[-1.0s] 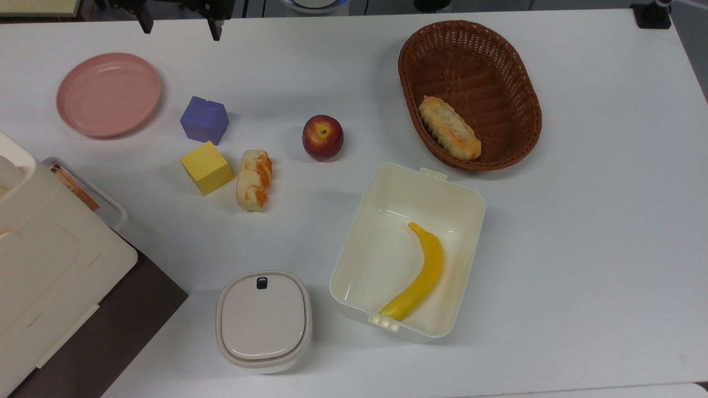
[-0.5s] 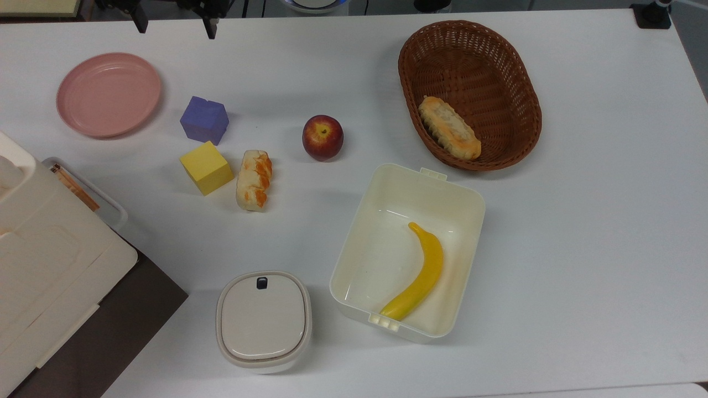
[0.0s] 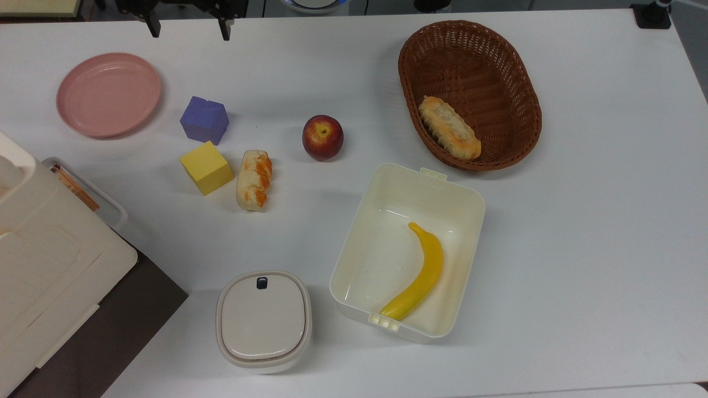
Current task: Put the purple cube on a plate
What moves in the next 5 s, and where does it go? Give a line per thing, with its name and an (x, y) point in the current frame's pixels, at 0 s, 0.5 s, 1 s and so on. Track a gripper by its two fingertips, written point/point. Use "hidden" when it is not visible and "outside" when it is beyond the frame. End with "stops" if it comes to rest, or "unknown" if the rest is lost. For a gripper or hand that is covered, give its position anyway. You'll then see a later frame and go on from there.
purple cube: (205, 119) (205, 119) (205, 119) (205, 119) (205, 119) (205, 119) (205, 119) (205, 119) (207, 120) (162, 105) (118, 84)
gripper: (159, 33)/(223, 35) (175, 42)/(239, 43) (199, 52)/(262, 51) (202, 57)/(264, 54) (178, 52)/(237, 49) (144, 66)/(197, 69) (170, 94)/(217, 94) (178, 116)/(224, 120) (192, 118)/(220, 122) (143, 105)/(172, 104) (100, 83)/(128, 78)

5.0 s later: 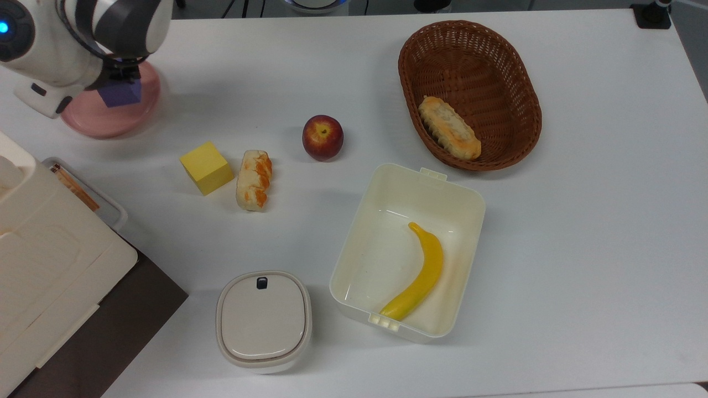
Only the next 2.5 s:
gripper: (100, 83)/(129, 79) (77, 82)/(124, 74) (86, 82)/(138, 73) (135, 58)/(194, 52) (185, 41)/(246, 38) (190, 57)/(251, 61)

